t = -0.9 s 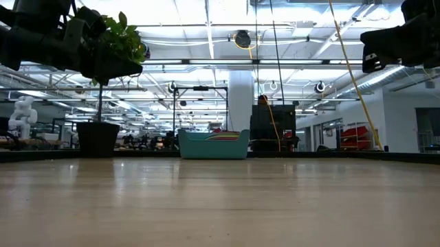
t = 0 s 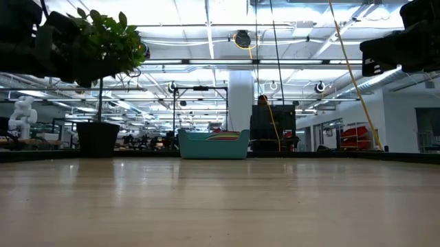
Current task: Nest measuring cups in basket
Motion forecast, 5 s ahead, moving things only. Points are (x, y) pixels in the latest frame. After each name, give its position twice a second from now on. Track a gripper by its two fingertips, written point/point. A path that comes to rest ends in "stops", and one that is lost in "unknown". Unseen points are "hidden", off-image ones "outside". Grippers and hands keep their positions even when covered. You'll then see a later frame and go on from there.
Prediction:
robot's left gripper: (121, 69)/(121, 69) (114, 57)/(114, 57) (109, 63)/(109, 63) (109, 64)/(109, 63) (103, 58)/(103, 58) stops

